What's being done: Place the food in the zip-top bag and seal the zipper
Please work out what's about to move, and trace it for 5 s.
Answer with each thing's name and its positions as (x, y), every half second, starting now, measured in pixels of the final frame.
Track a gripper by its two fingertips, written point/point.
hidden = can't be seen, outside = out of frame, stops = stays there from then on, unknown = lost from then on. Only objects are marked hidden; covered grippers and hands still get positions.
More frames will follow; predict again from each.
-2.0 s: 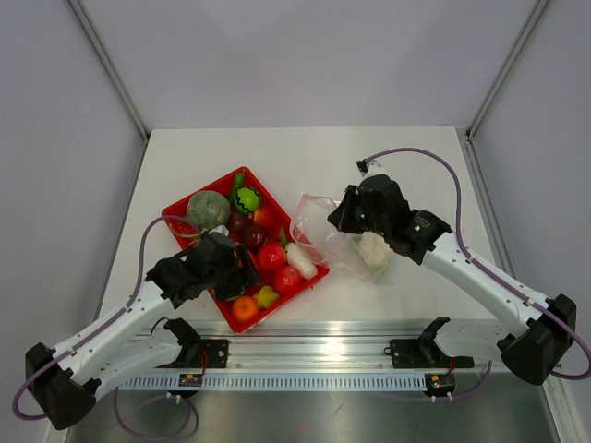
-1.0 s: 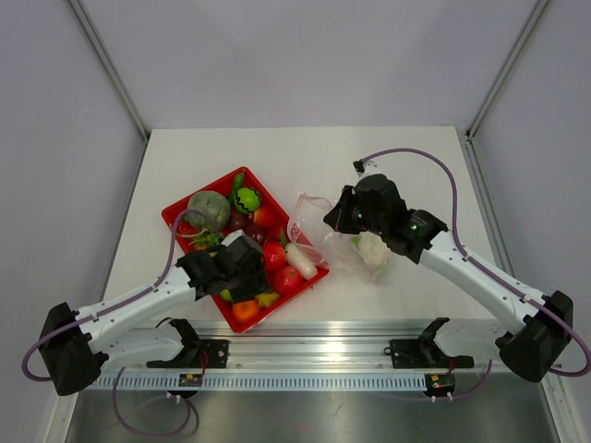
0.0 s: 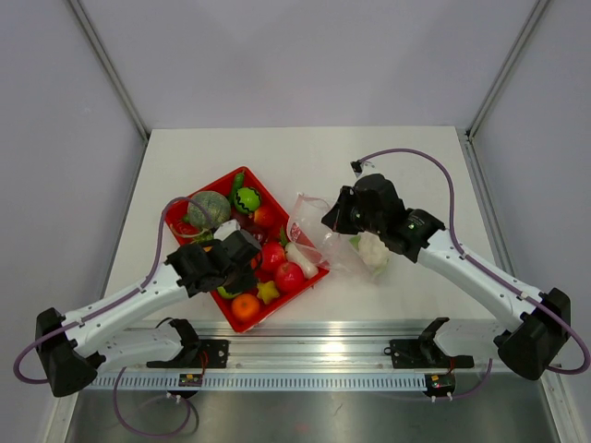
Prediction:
yellow star fruit: (268, 292) (268, 293) (268, 294) (266, 294) (254, 287) (255, 256) (292, 232) (324, 248) (354, 264) stops
robot's left gripper: (254, 283)/(255, 283) (244, 288)/(271, 281) (254, 293)/(275, 289) (258, 292)/(274, 288) (243, 284)/(258, 281) (240, 252)/(255, 250) (283, 224)/(297, 223) (307, 232)/(331, 232) (278, 216)/(301, 219) (250, 263)/(275, 261) (264, 276)/(291, 269)

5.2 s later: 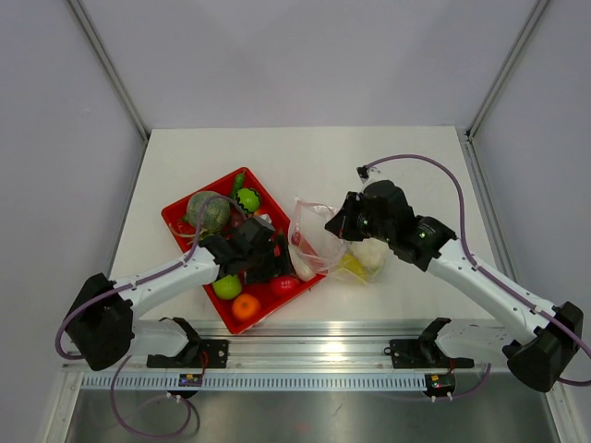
pinkish-red apple: (284, 282) (282, 282) (283, 258) (285, 234) (313, 242) (349, 260) stops
bright red round tomato-like fruit: hidden hidden hidden (271, 262) (271, 263) (272, 263) (272, 263) (272, 264) (272, 264) (276, 256) (282, 241)
robot's left gripper: (270, 280)/(295, 274) (270, 284)/(293, 278) (257, 275)/(279, 270) (262, 230)/(285, 225) (288, 228)/(318, 224) (251, 210)/(279, 206) (224, 264)/(252, 261) (244, 261)/(274, 256) (256, 264)/(287, 260) (257, 264)/(286, 262) (253, 261)/(278, 258)

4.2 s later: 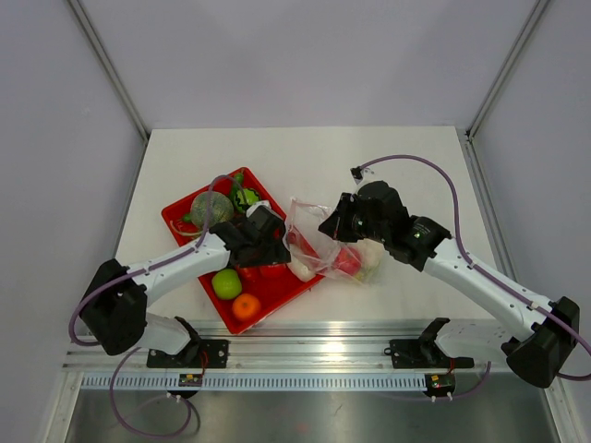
yellow star fruit: (351, 267) (351, 267) (351, 267) (351, 267) hidden hidden hidden hidden (337, 268) stops
bright red round tomato-like fruit: (272, 264) (279, 249) (285, 235) (291, 220) (319, 246) stops
orange-red mango: (243, 262) (243, 262) (243, 262) (243, 262) (243, 262) (243, 262) (243, 262) (243, 262) (243, 262) (242, 260) (243, 242)
robot's left gripper: (258, 262)/(287, 259) (259, 264)/(283, 262) (246, 248)/(272, 246) (273, 221)/(298, 220) (291, 225)/(321, 225) (253, 216)/(282, 214) (222, 255)/(248, 251) (232, 255)/(253, 250) (233, 261)/(254, 254) (236, 263)/(253, 257) (226, 244)/(244, 237)

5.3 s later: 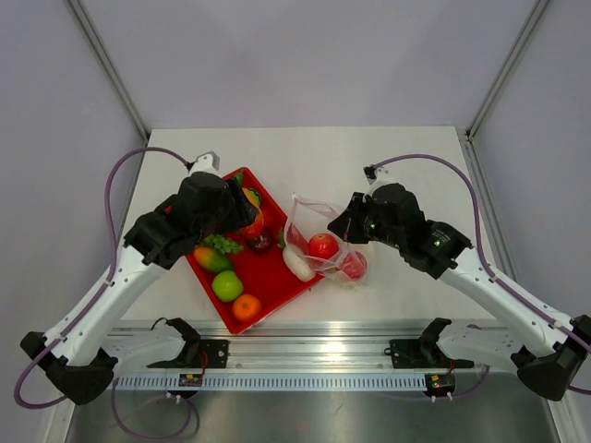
orange-red mango: (250, 214) (300, 218) (315, 239) (318, 243) (319, 244) (321, 246) (320, 249) (319, 249) (320, 250) (328, 263) (327, 263)
dark red apple: (259, 239) (259, 239) (259, 239) (259, 239) (259, 239) (259, 239) (256, 233) (261, 203) (301, 215) (309, 237) (314, 234)
robot's left gripper: (238, 216)/(256, 211) (292, 217)/(310, 216) (288, 216)/(319, 216) (245, 214)/(270, 209) (239, 236)/(269, 226) (244, 247)/(270, 237) (241, 241)/(265, 233) (244, 206)/(269, 200) (285, 217)/(308, 220) (290, 222)/(319, 226) (265, 210)/(291, 213)

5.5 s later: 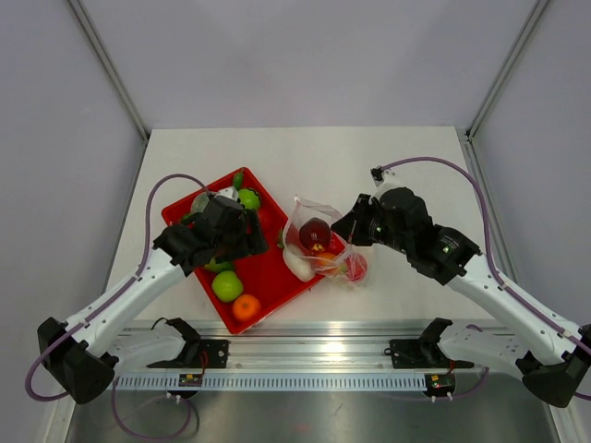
clear zip-top bag: (323, 242) (324, 243) (325, 243) (325, 243) (324, 243) (324, 243) (326, 245) (326, 245) (326, 245) (336, 236) (351, 239)
bright red round tomato-like fruit: (330, 245) (331, 245) (331, 246) (331, 246) (331, 246) (330, 246) (330, 246) (330, 246) (330, 246) (336, 239) (348, 243)
orange-red mango: (327, 263) (328, 264) (329, 265) (329, 265) (329, 265) (327, 264) (327, 265) (327, 265) (327, 264) (332, 259) (339, 261)
dark red apple: (315, 234) (315, 235) (316, 236) (316, 236) (315, 236) (315, 236) hidden hidden (316, 236) (327, 227) (352, 222)
white radish with green leaves: (296, 260) (296, 262) (291, 267) (265, 229) (263, 210) (295, 222) (310, 235) (312, 237) (312, 237) (324, 228) (345, 230)
robot's left gripper: (239, 253)/(267, 246) (268, 264)/(292, 251) (279, 266)/(299, 256) (258, 231)/(276, 223) (237, 198)/(257, 192) (274, 206)/(294, 204) (298, 230)/(330, 232) (259, 211)/(286, 211) (267, 230)/(289, 228) (303, 232)/(303, 232) (338, 209)/(338, 209)
robot's right gripper: (333, 226)/(333, 226) (334, 227)/(334, 227) (335, 228)/(335, 228) (336, 228)/(336, 228) (333, 228)/(333, 228) (331, 228)/(331, 228) (330, 226)/(330, 226) (330, 226)/(330, 226) (330, 226)/(330, 226) (345, 223)/(345, 223) (376, 217)/(376, 217)

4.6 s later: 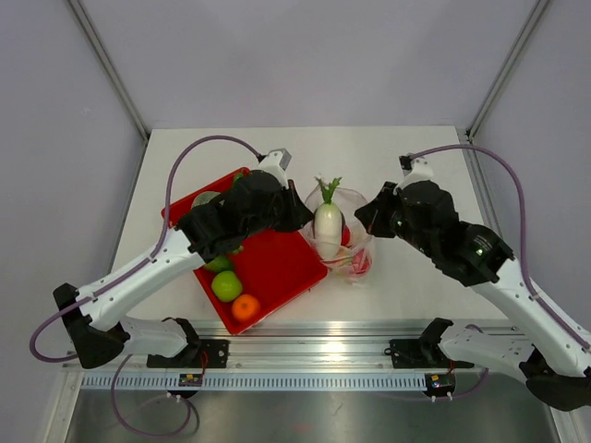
clear zip-top bag: (340, 233) (354, 242) (366, 219) (368, 230) (370, 232) (363, 238) (363, 237) (369, 225) (356, 234) (370, 232) (370, 229)
pinkish-red apple: (358, 263) (363, 275) (373, 256) (376, 266) (375, 268) (367, 273) (366, 272) (370, 262) (354, 260) (371, 269) (379, 265)
bright red round tomato-like fruit: (339, 236) (352, 245) (360, 214) (365, 227) (364, 231) (357, 236) (358, 234) (363, 224) hidden (377, 227) (367, 231)
orange-red mango: (334, 257) (341, 263) (353, 245) (355, 250) (353, 248) (345, 256) (345, 255) (349, 242) (333, 246) (349, 246) (353, 246)
dark red apple: (331, 223) (360, 222) (378, 221) (383, 227) (385, 228) (376, 235) (376, 236) (384, 225) (370, 231) (397, 247) (389, 233)
white radish with green leaves: (328, 224) (352, 232) (367, 223) (366, 231) (367, 232) (359, 239) (357, 238) (363, 224) (357, 239) (368, 231) (368, 229)
robot's left gripper: (312, 215)/(312, 215) (340, 223)/(340, 223) (350, 200)/(350, 200) (350, 206)/(350, 206) (355, 207)/(355, 207) (347, 232)/(347, 232) (348, 224)/(348, 224) (353, 196)/(353, 196) (355, 224)/(355, 224) (352, 197)/(352, 197) (346, 213)/(346, 213)
robot's right gripper: (357, 212)/(357, 212) (375, 223)/(375, 223) (389, 209)/(389, 209) (395, 210)/(395, 210) (392, 214)/(392, 214) (384, 226)/(391, 227) (379, 223)/(398, 225) (401, 205)/(401, 205) (391, 228)/(391, 228) (393, 210)/(393, 210) (386, 213)/(386, 213)

